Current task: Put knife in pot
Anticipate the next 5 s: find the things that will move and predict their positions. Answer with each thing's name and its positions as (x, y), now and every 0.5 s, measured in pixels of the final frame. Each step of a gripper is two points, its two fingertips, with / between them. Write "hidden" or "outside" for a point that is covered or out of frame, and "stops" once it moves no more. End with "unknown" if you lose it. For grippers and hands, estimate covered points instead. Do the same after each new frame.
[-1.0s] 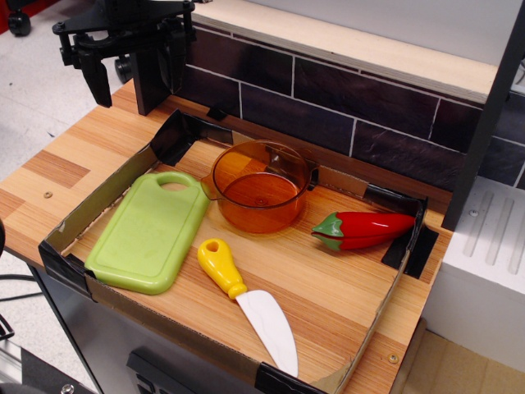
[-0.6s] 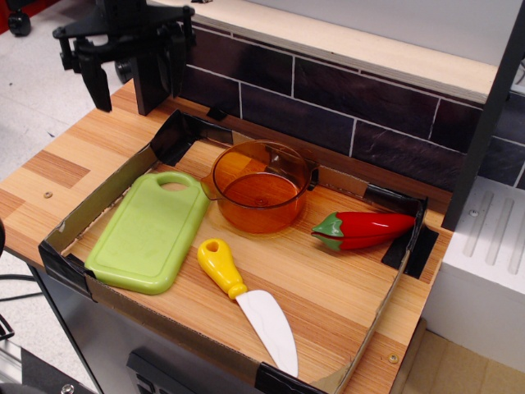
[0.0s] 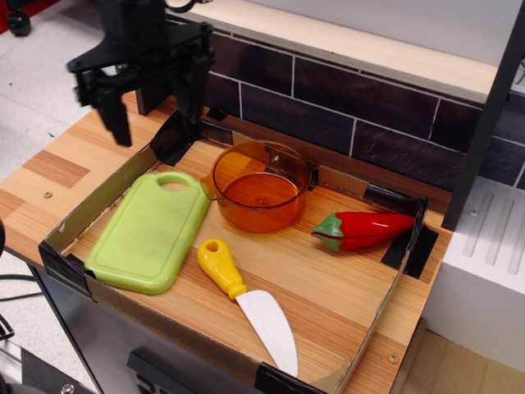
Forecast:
toy knife with yellow handle and white blade: (251, 305) (251, 305) (251, 305) (251, 305) (251, 305) (262, 304) (272, 303) (264, 299) (263, 283) (282, 182) (286, 160)
black robot gripper: (125, 145)/(193, 122) (157, 217)/(233, 195) (180, 265)/(256, 247) (188, 284)/(260, 267) (196, 300)/(266, 284) (221, 297)/(271, 285) (245, 293)/(276, 286) (235, 290)/(266, 279) (231, 272)/(260, 255) (248, 174)/(273, 159) (258, 153)/(278, 137)

